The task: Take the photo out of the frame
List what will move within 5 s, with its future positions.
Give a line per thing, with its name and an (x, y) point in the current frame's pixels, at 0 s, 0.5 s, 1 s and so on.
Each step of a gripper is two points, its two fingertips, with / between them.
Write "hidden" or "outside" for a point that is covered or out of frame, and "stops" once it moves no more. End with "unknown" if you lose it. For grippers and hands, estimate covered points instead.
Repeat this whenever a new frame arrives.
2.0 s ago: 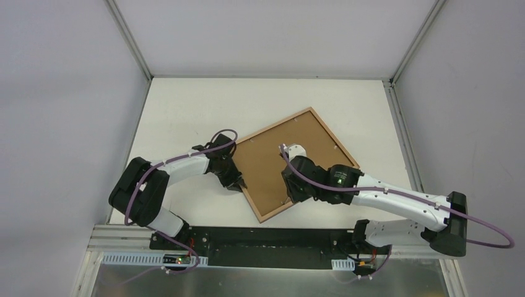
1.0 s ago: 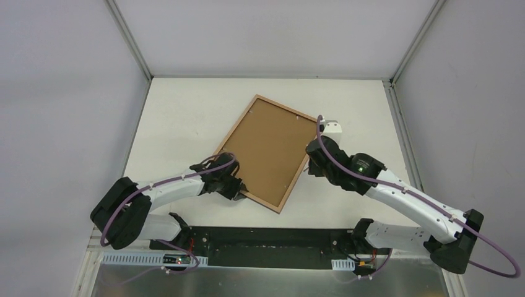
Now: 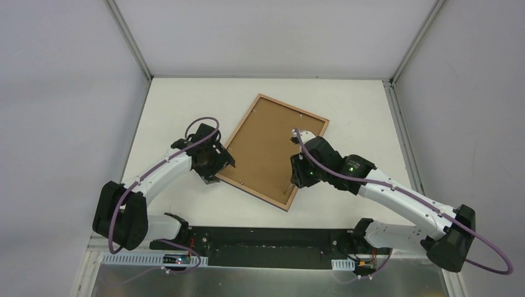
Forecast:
black-handled screwdriver: (295, 180) (299, 178) (299, 178) (299, 177) (299, 176) (299, 173) (299, 171) (303, 167) (310, 162) (316, 156) (318, 156)
robot's left gripper: (219, 179)/(234, 166) (220, 180)/(227, 174) (223, 180)/(226, 177) (223, 180)/(226, 177) (223, 180)/(226, 177) (223, 180)/(226, 178) (223, 180)/(226, 178) (222, 180)/(225, 177) (212, 175)/(217, 172) (213, 188)/(229, 176) (234, 195)/(238, 192)
robot's right gripper: (292, 180)/(298, 177) (297, 179)/(302, 174) (298, 178)/(303, 174) (296, 179)/(301, 173) (296, 175)/(301, 171) (295, 172)/(301, 167) (292, 162)/(298, 158) (308, 151)/(315, 148) (324, 147)/(332, 147) (316, 148)/(323, 147) (312, 148)/(318, 146)

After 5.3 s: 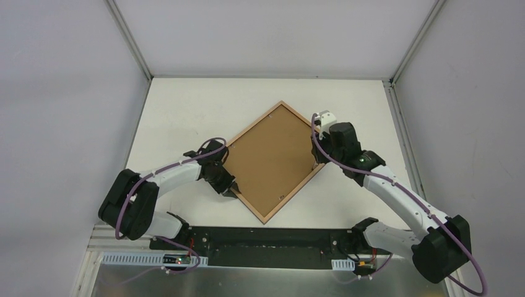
black-handled screwdriver: (318, 157) (320, 154) (322, 152) (325, 150) (328, 146) (329, 137) (325, 132) (321, 125) (319, 123) (316, 120) (313, 115)
robot's right gripper: (313, 151)/(319, 148) (316, 147)/(323, 144) (317, 144)/(323, 142) (323, 137)/(330, 136) (330, 133)/(337, 133) (327, 124)/(334, 125) (324, 112)/(330, 113) (322, 105)/(328, 106) (320, 101)/(326, 101) (316, 98)/(322, 99) (310, 98)/(317, 98)

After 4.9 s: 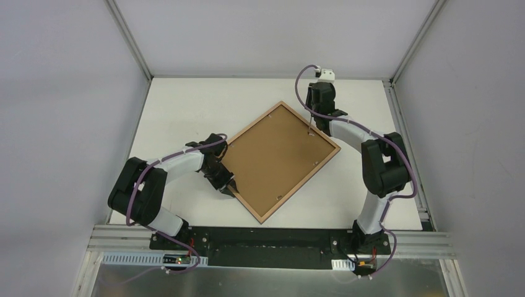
wooden picture frame: (274, 160) (276, 158) (272, 156) (270, 156) (270, 156) (270, 156) (270, 156) (270, 157) (266, 163) (258, 169) (254, 171)
black-handled screwdriver: (312, 117) (321, 111) (329, 149) (328, 167) (325, 172) stops
robot's left gripper: (233, 195)/(235, 193) (228, 185)/(230, 184) (208, 174)/(223, 170) (212, 193)/(227, 173) (231, 211)/(239, 191) (238, 205)/(241, 196) (238, 208)/(242, 195) (238, 207)/(240, 201) (205, 188)/(206, 187) (188, 171)/(190, 169) (196, 180)/(211, 163)
robot's right gripper: (310, 98)/(316, 99) (320, 94)/(327, 95) (325, 134)/(332, 135) (324, 149)/(331, 151) (319, 154)/(325, 155) stops

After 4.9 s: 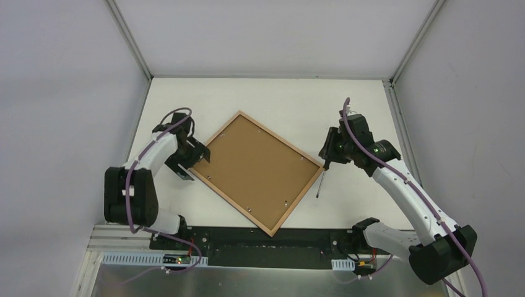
wooden picture frame: (254, 171) (254, 171) (255, 168) (260, 161) (263, 157) stops
black-handled screwdriver: (325, 171) (323, 172) (322, 171) (321, 159) (314, 142) (310, 141) hidden hidden hidden hidden hidden
robot's left gripper: (192, 178)/(208, 162) (225, 198)/(238, 182) (233, 201)/(235, 197) (224, 183)/(225, 182) (224, 177)/(226, 176) (226, 177)/(227, 176) (226, 177)/(228, 176) stops
robot's right gripper: (320, 154)/(327, 155) (318, 155)/(325, 156) (315, 157)/(322, 158) (322, 142)/(329, 143) (311, 120)/(318, 121) (310, 119)/(317, 120) (311, 127)/(318, 128) (307, 124)/(314, 125) (309, 123)/(316, 124) (313, 120)/(320, 121) (311, 117)/(317, 118)

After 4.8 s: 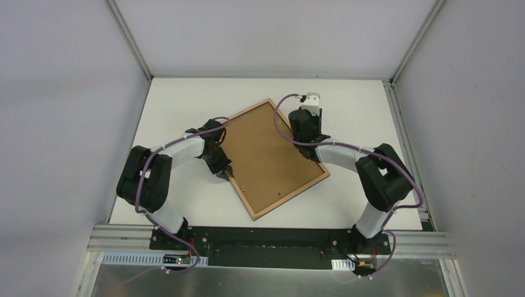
black-handled screwdriver: hidden hidden (306, 143) (314, 161) (314, 171) (303, 170) (297, 169) (287, 171) (282, 171) (291, 158) (305, 139)
robot's left gripper: (229, 179)/(231, 178) (230, 180)/(232, 178) (228, 179)/(230, 178) (221, 167)/(223, 167) (221, 148)/(241, 143) (287, 166)/(304, 163) (305, 169)/(305, 169) (287, 178)/(287, 178) (283, 178)/(283, 178) (265, 160)/(275, 163) (222, 163)/(236, 155)
robot's right gripper: (311, 118)/(317, 119) (307, 116)/(314, 116) (305, 109)/(312, 110) (314, 135)/(321, 136) (306, 158)/(313, 159) (298, 152)/(303, 156) (300, 145)/(305, 150) (286, 150)/(298, 162) (283, 148)/(289, 158) (288, 151)/(292, 156) (317, 125)/(323, 129)

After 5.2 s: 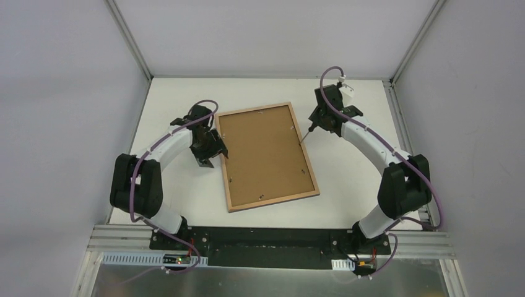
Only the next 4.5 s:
black-handled screwdriver: (312, 130) (305, 124) (300, 118) (296, 117) stops
robot's right gripper: (315, 117)/(320, 121) (306, 108)/(312, 111) (301, 102)/(308, 105) (298, 98)/(305, 100) (294, 93)/(300, 95) (294, 96)/(300, 97) (293, 92)/(300, 93) (294, 92)/(300, 94) (295, 94)/(301, 96) (300, 92)/(306, 95)

